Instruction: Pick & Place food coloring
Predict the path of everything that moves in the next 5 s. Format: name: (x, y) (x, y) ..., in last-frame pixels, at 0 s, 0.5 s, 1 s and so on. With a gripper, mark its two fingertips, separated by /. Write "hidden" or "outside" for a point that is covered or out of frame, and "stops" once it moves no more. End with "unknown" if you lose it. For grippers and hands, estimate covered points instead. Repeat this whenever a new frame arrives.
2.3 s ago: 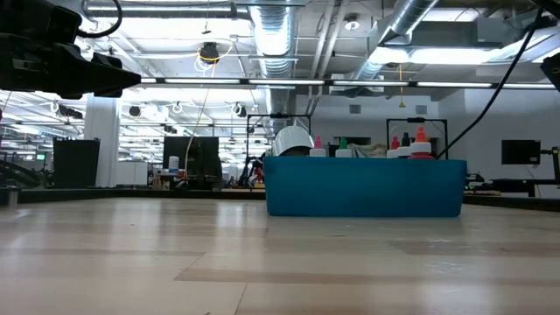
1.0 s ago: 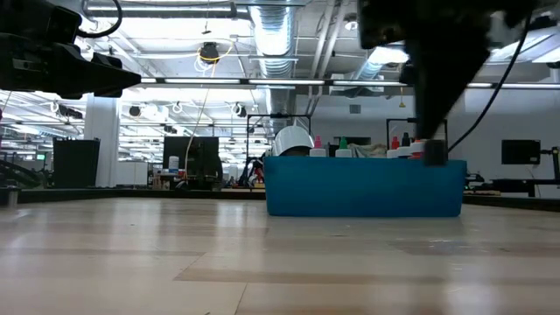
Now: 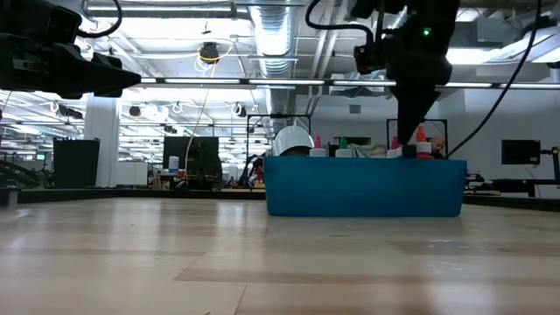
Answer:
robot's right gripper: (401, 142)/(401, 141) (403, 173)/(404, 173) (401, 179)/(401, 178) (396, 168)/(398, 167) (418, 113)/(419, 118) (546, 38)/(539, 69) outside outside outside outside outside

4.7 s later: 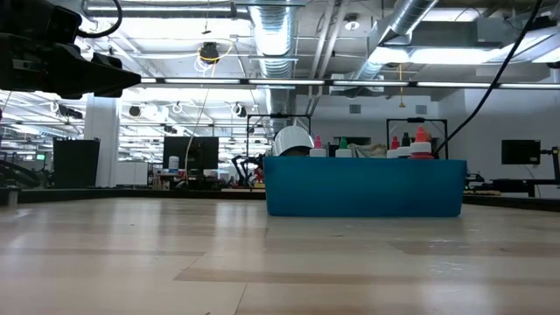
small yellowish food coloring bottle: hidden hidden hidden (388, 143) (337, 139) (308, 144) hidden hidden hidden hidden hidden
robot's right gripper: outside outside outside (480, 142)/(470, 147) (325, 122)/(323, 123) (308, 138)/(307, 138) (314, 145)/(313, 145) (313, 176)/(312, 176) (314, 177)/(313, 176) (323, 178)/(322, 178) (330, 179)/(328, 178)

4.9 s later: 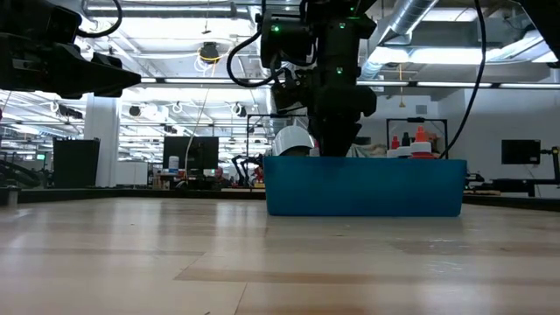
robot's right gripper: (329, 179)/(327, 178) (334, 179)/(331, 178) (336, 130)/(333, 132) (388, 82)/(378, 91) outside/(552, 61) outside outside outside outside outside outside

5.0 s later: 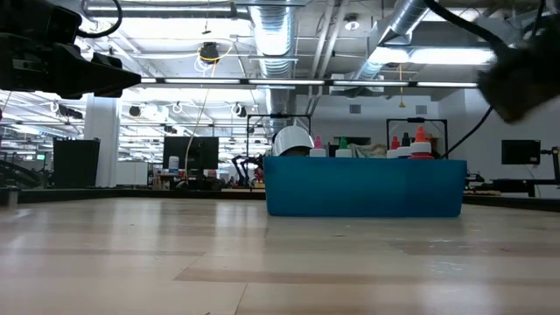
small dark gray food coloring bottle: hidden (487, 163) (333, 140) (324, 144) (330, 128) hidden hidden hidden hidden hidden hidden
robot's right gripper: outside (495, 145)/(491, 155) (340, 130)/(341, 134) (328, 140)/(328, 140) (332, 122)/(331, 123) (364, 139)/(361, 139) (381, 165)/(379, 164) (384, 181)/(381, 180) (380, 184)/(377, 183) (382, 184)/(378, 182) (381, 177)/(375, 175)

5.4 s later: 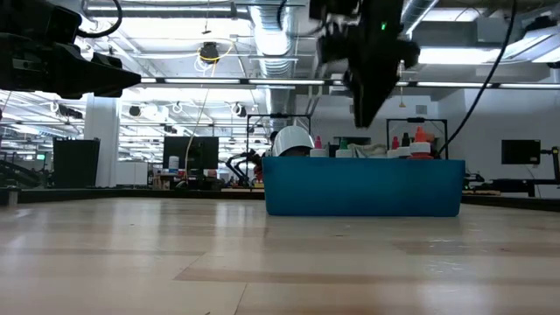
robot's right gripper: (364, 128)/(359, 129) (388, 82)/(380, 86) (418, 105)/(408, 111) (477, 75)/(455, 88) (534, 50)/(498, 68) (505, 54)/(478, 68) (493, 63)/(470, 76) stops

